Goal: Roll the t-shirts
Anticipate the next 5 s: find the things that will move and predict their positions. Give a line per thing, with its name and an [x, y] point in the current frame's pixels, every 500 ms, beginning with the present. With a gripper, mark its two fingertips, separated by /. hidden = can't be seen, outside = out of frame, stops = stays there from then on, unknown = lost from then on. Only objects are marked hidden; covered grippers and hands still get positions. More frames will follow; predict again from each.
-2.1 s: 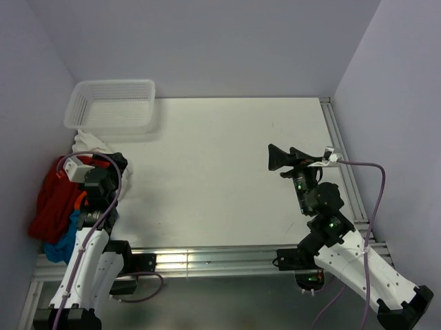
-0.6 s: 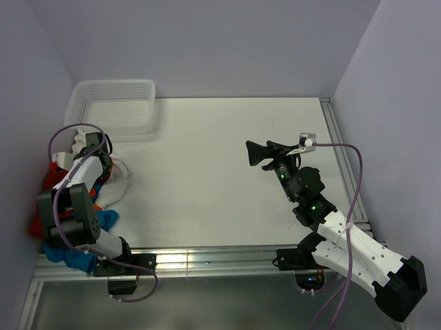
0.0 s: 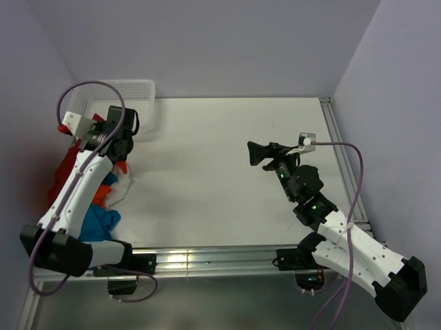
orange t-shirt: [101, 181] [145, 164] [185, 166] [195, 176] [196, 176] [199, 173] [198, 176] [195, 178] [197, 179] [210, 175] [225, 169]
dark red t-shirt: [76, 164] [133, 140] [164, 148] [177, 157] [179, 157] [174, 157] [170, 162] [170, 163] [170, 162] [167, 163] [149, 167]
robot's left gripper: [103, 137]/[103, 137] [130, 105]/[130, 105] [159, 119]/[159, 119] [192, 139]/[192, 139] [187, 138]/[187, 138] [169, 142]/[169, 141] [143, 149]/[148, 145] [146, 168]/[164, 155] [145, 175]/[161, 163] [158, 173]/[158, 173] [111, 151]/[111, 151]
robot's right gripper: [250, 141]/[269, 142] [256, 146]/[276, 147] [232, 160]/[248, 153] [202, 175]/[217, 163] [199, 163]/[199, 163] [214, 154]/[214, 154] [227, 157]/[227, 157] [194, 183]/[210, 174] [206, 180]/[206, 180] [217, 177]/[217, 177] [242, 166]/[242, 166]

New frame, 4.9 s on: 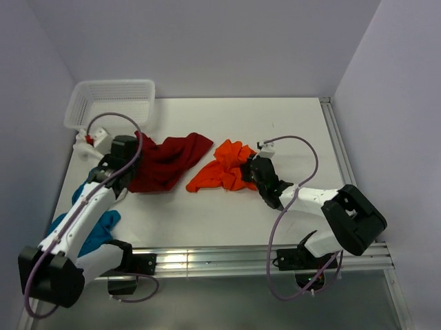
orange t-shirt: [225, 169] [226, 170] [224, 171] [218, 177] [218, 184] [218, 186] [218, 186] [218, 186] [216, 185] [219, 184] [229, 182]
dark red t-shirt: [164, 163] [102, 177] [86, 196] stops
robot's left gripper: [130, 157]/[130, 157] [51, 168]/[51, 168] [33, 164]/[35, 138] [88, 159]/[102, 141] [129, 162]/[145, 149] [158, 171]/[175, 162] [149, 169]/[166, 159] [146, 170]/[163, 161] [155, 175]/[175, 167] [162, 174]/[182, 168] [175, 177]/[193, 173]
robot's right gripper: [242, 166]/[242, 166] [242, 167]/[242, 167] [235, 166]/[235, 166] [223, 168]/[229, 166] [227, 167]/[242, 164] [230, 193]/[243, 191] [241, 199]/[254, 200] [245, 204]/[245, 204] [244, 180]/[244, 180] [255, 171]/[255, 171] [269, 163]/[269, 163]

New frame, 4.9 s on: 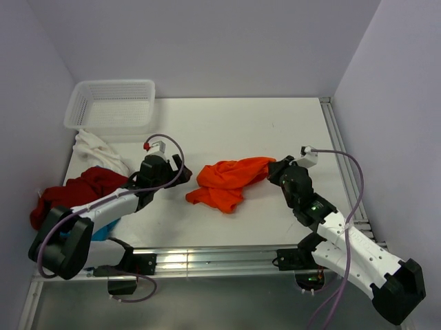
orange t-shirt: [229, 181] [228, 183] [233, 184] [237, 185] [232, 176] stops
robot's left gripper: [173, 177]/[191, 172] [190, 176]/[205, 173] [195, 176]/[211, 175] [219, 177]/[237, 180] [212, 169]/[229, 167] [212, 168]/[229, 166] [212, 168]/[229, 166] [211, 169]/[228, 168] [211, 170]/[228, 168] [207, 173]/[226, 171] [194, 173]/[215, 172]
robot's right gripper: [270, 163]/[270, 163] [261, 162]/[265, 164] [258, 162]/[264, 164] [268, 175]/[278, 185] [272, 191]/[280, 201] [264, 191]/[271, 200] [254, 191]/[262, 200] [252, 191]/[260, 200] [255, 189]/[260, 197] [258, 190]/[258, 190] [267, 161]/[267, 161]

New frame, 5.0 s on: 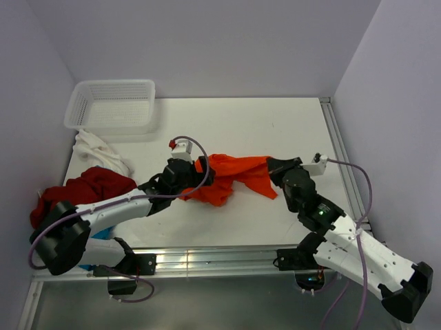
orange t-shirt: [229, 177] [247, 162] [256, 149] [268, 155] [266, 156] [267, 157] [267, 157] [264, 156] [248, 150] [228, 150] [229, 166]
robot's left gripper: [194, 172]/[214, 171] [191, 171]/[212, 173] [197, 168]/[218, 170] [214, 173]/[233, 180] [248, 187]/[266, 199] [264, 181]/[282, 191] [267, 182]/[279, 187] [260, 184]/[260, 184] [183, 153]/[183, 153] [167, 135]/[167, 135] [179, 133]/[179, 133]
robot's right gripper: [269, 159]/[269, 159] [272, 113]/[272, 113] [294, 75]/[294, 75] [294, 76]/[294, 76] [291, 79]/[291, 79] [293, 79]/[293, 79] [295, 79]/[295, 79] [299, 79]/[299, 79] [289, 79]/[289, 79] [304, 93]/[304, 93] [288, 96]/[288, 96]

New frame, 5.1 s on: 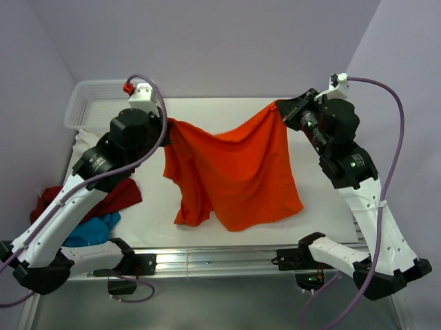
orange t-shirt: [232, 172] [211, 130] [225, 165] [218, 154] [220, 147] [245, 168] [230, 180] [237, 166] stops
robot's left gripper: [170, 123]/[170, 123] [147, 118]/[147, 118] [157, 96]/[157, 96] [177, 120]/[177, 120] [149, 118]/[149, 118] [169, 111]/[169, 111] [194, 125]/[194, 125] [192, 94]/[211, 92] [185, 119]/[206, 119] [173, 154]/[192, 152] [170, 157]/[188, 154]
robot's right gripper: [279, 101]/[279, 101] [312, 104]/[312, 104] [311, 97]/[311, 97] [287, 128]/[287, 128] [311, 124]/[311, 124] [348, 113]/[348, 113] [298, 138]/[298, 138] [294, 93]/[305, 110] [289, 128]/[300, 141] [285, 166]/[285, 166] [280, 173]/[280, 173]

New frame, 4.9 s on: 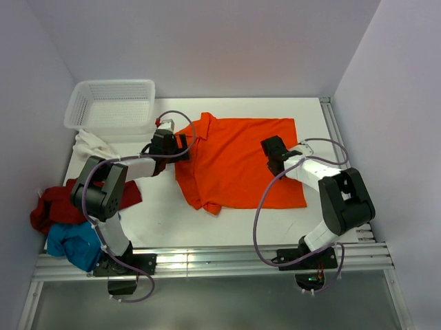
robot's left gripper: [171, 155]/[189, 152] [172, 158]/[187, 155] [166, 160]/[185, 155] [167, 173]/[184, 167] [181, 177]/[183, 176] [166, 167]/[166, 167] [160, 151]/[162, 150] [143, 163]/[164, 154] [162, 187]/[181, 181] [162, 195]/[180, 186] [161, 196]/[178, 186]
robot's right gripper: [278, 169]/[278, 169] [283, 179]/[283, 179] [284, 185]/[284, 185] [289, 190]/[289, 190] [291, 189]/[291, 189] [294, 185]/[294, 185] [293, 181]/[293, 181] [292, 170]/[292, 170] [240, 187]/[242, 187] [207, 197]/[216, 196] [197, 198]/[204, 197]

